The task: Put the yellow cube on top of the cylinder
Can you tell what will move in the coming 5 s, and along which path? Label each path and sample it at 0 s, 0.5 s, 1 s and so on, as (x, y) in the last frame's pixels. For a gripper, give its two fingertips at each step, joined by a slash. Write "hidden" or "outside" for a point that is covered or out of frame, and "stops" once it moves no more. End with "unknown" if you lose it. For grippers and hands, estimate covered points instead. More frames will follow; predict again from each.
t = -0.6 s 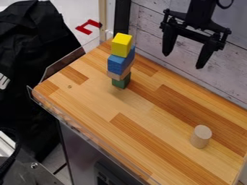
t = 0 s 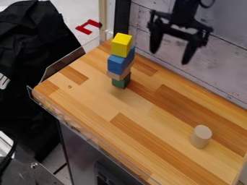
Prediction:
yellow cube: (122, 45) (122, 45) (122, 45) (122, 45) (122, 45) (122, 45) (122, 44) (140, 28) (178, 59) (196, 91) (200, 107)
black robot gripper: (153, 53)/(184, 64) (136, 40)/(168, 50) (120, 27)/(152, 36) (113, 30)/(145, 38) (106, 33)/(139, 40) (106, 43)/(135, 48) (109, 50)/(132, 53) (129, 33)/(151, 38) (164, 63)/(186, 72) (181, 94)/(203, 105) (185, 109)/(206, 121)

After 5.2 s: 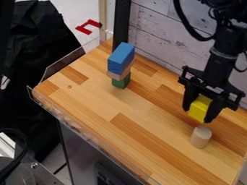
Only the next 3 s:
yellow cube: (201, 109) (205, 121) (206, 125) stops
black robot gripper: (186, 111)/(206, 122) (189, 123)/(210, 136) (187, 126)/(212, 142) (186, 122)/(217, 139) (178, 95)/(212, 109) (167, 67)/(201, 77) (156, 56)/(188, 66)

